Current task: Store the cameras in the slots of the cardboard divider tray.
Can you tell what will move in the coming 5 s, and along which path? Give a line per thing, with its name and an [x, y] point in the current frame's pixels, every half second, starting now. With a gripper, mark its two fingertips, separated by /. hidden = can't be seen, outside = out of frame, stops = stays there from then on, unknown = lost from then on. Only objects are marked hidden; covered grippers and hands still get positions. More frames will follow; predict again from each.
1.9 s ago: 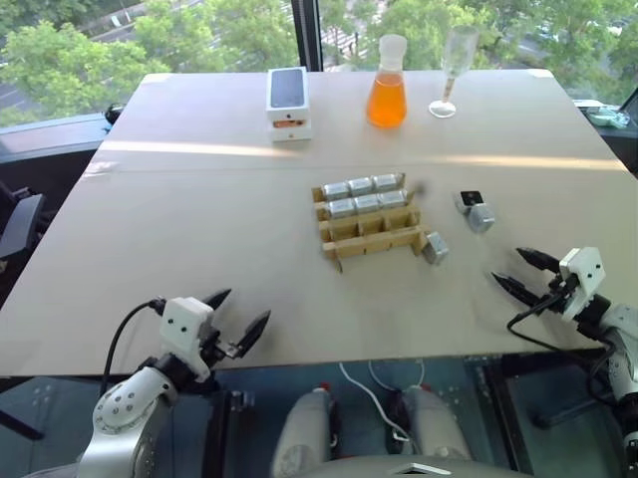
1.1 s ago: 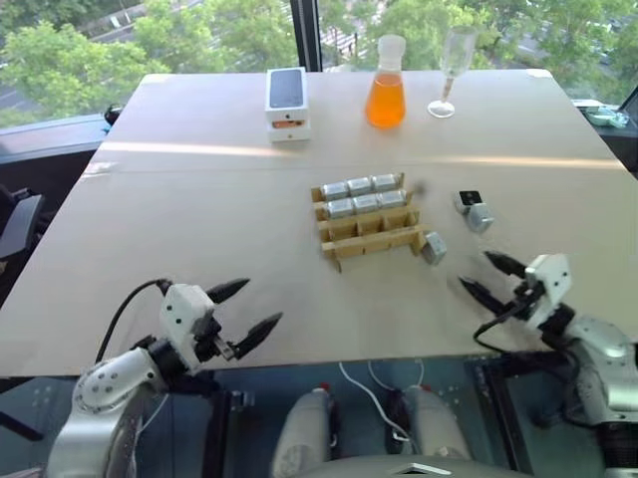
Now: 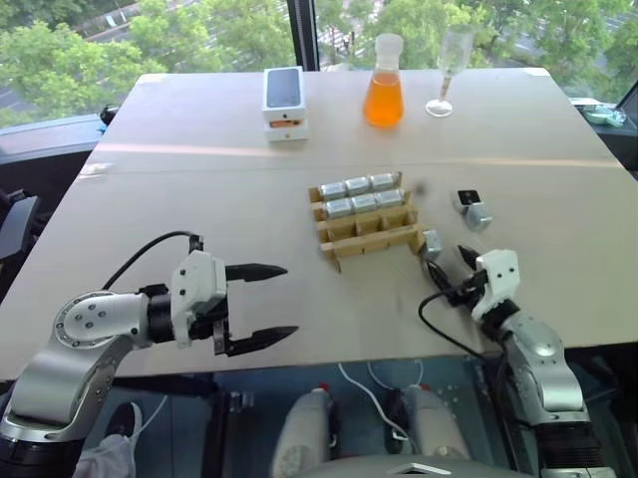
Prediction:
small silver camera: [430, 245] [431, 245] [459, 224] [417, 185] [342, 213] [331, 233] stops
left gripper: [288, 271]/[299, 327] [287, 267]/[300, 323] [286, 268]/[299, 323] [252, 251]/[275, 302] [259, 273]/[291, 320] [248, 273]/[285, 318] [246, 270]/[284, 313] [248, 268]/[286, 311] [248, 268]/[287, 312] [252, 263]/[289, 308] [258, 262]/[294, 306]
right gripper: [426, 260]/[458, 245] [418, 255]/[449, 241] [449, 234]/[470, 225] [415, 189]/[424, 175] [350, 220]/[349, 200] [339, 239]/[337, 217] [341, 240]/[338, 219] [338, 238]/[335, 217] [340, 241]/[332, 218] [342, 243]/[333, 200] [342, 242]/[334, 205]

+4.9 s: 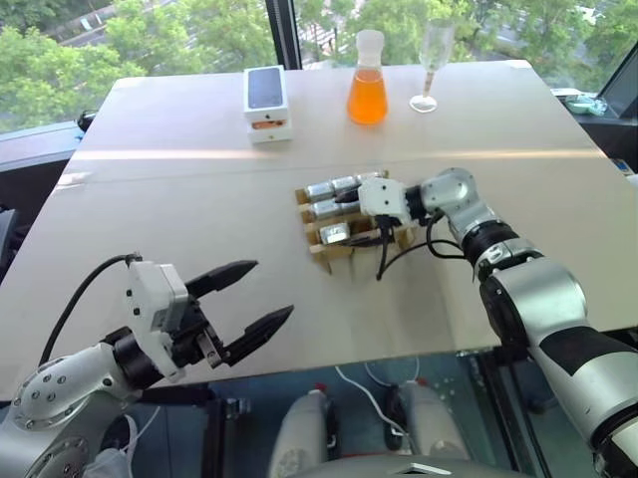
small silver camera: [335, 235] [323, 218] [325, 220] [327, 222] [329, 223] stops
right gripper: [344, 244]/[334, 200] [336, 232]/[334, 222] [337, 233]/[328, 208] [338, 234]/[322, 194] [338, 237]/[307, 194] [343, 235]/[314, 200] [345, 230]/[325, 206] [344, 224]/[339, 212] [339, 229]/[332, 208] [334, 235]/[323, 205] [336, 236]/[326, 207]

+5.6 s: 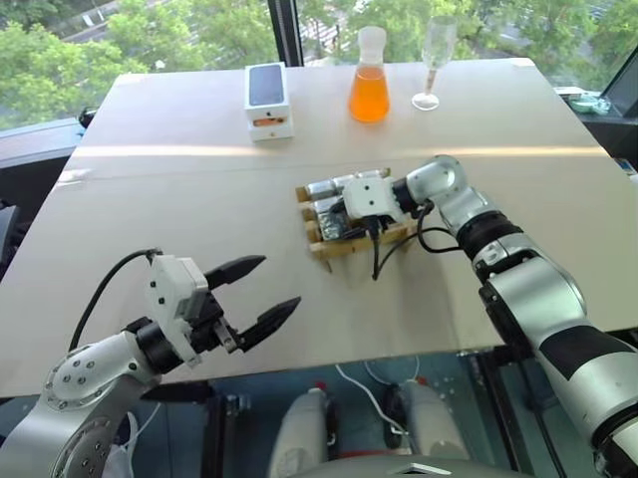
small silver camera: [333, 225] [331, 228] [330, 228] [326, 224] [320, 218] [323, 198] [344, 204] [346, 211] [337, 212] [344, 217] [347, 221]
left gripper: [266, 257]/[301, 297] [279, 215]/[310, 246] [302, 200]/[323, 224] [321, 208]/[329, 222] [322, 205]/[328, 219] [325, 187]/[334, 204] [344, 191]/[354, 211] [345, 198]/[355, 218] [336, 200]/[347, 219] [343, 205]/[353, 224] [346, 209]/[356, 228]
right gripper: [339, 237]/[329, 210] [336, 240]/[325, 212] [331, 239]/[317, 213] [323, 233]/[307, 211] [334, 239]/[324, 209] [384, 270]/[395, 220] [418, 312]/[443, 269] [428, 324]/[451, 278] [426, 319]/[450, 273] stops

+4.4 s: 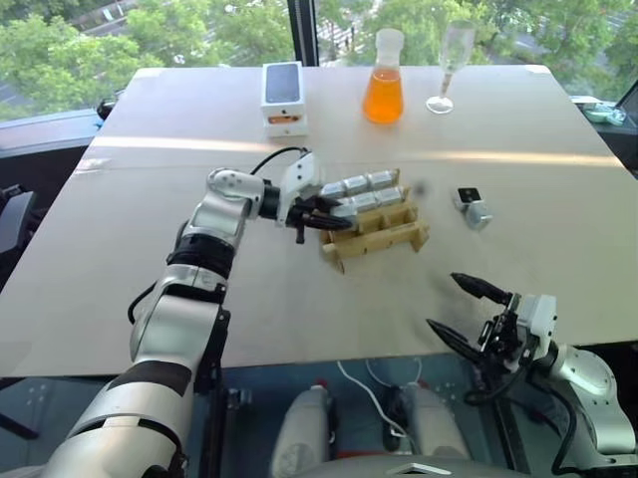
small silver camera: [343, 217] [347, 219] [347, 229] [346, 229] [344, 229] [343, 229] [341, 229] [338, 229] stops
small silver camera: [478, 214] [477, 216] [477, 217] [477, 217] [476, 217] [476, 216] [468, 206] [424, 200] [369, 221] [362, 223] [362, 224]
left gripper: [342, 204]/[353, 224] [346, 206]/[356, 226] [344, 219]/[355, 237] [333, 190]/[350, 220] [324, 187]/[348, 225] [326, 224]/[353, 265] [324, 247]/[347, 289] [309, 257]/[333, 296] [298, 269]/[328, 305] [292, 269]/[324, 306] [292, 263]/[325, 299]
right gripper: [426, 319]/[450, 274] [425, 315]/[451, 269] [424, 313]/[450, 268] [439, 273]/[473, 241] [455, 239]/[488, 222] [463, 224]/[490, 217] [456, 212]/[479, 205] [419, 209]/[431, 194] [370, 232]/[374, 208] [366, 232]/[368, 209] [368, 247]/[360, 206]

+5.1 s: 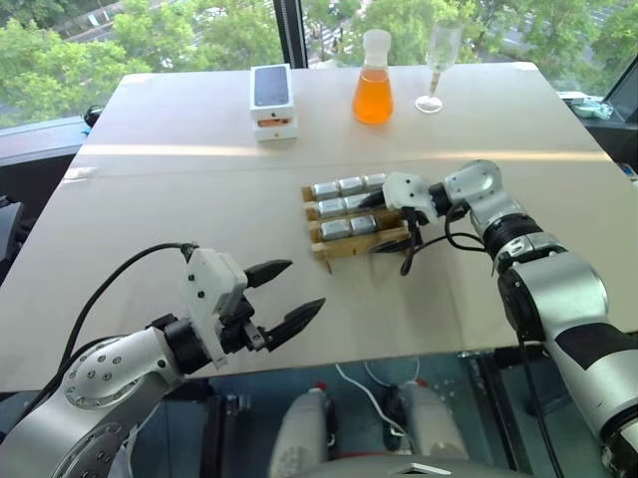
silver camera with black face: hidden [463, 197] [461, 197] [456, 191] [443, 176] [393, 190] [391, 188] [394, 183] [401, 192] [403, 203] [401, 209]
left gripper: [292, 262]/[326, 298] [299, 241]/[332, 278] [308, 228]/[339, 265] [317, 210]/[344, 247] [329, 176]/[350, 209] [384, 160]/[397, 192] [397, 176]/[398, 197] [409, 174]/[406, 188] [409, 182]/[412, 199] [407, 193]/[414, 211] [405, 200]/[411, 218]
right gripper: [369, 251]/[358, 206] [406, 188]/[426, 156] [431, 182]/[460, 167] [436, 193]/[461, 179] [431, 187]/[446, 157] [378, 201]/[376, 171] [377, 200]/[376, 169] [380, 212]/[383, 160] [427, 256]/[446, 217] [459, 290]/[487, 257] [457, 292]/[483, 256]

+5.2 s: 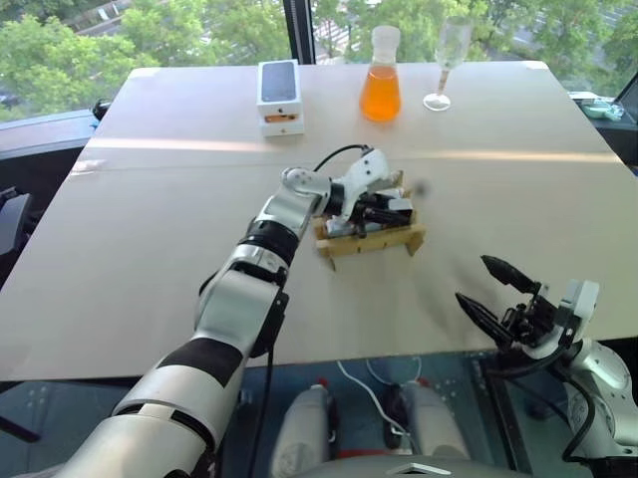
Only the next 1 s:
left gripper: [404, 202]/[410, 220] [403, 201]/[409, 225] [354, 139]/[375, 176]

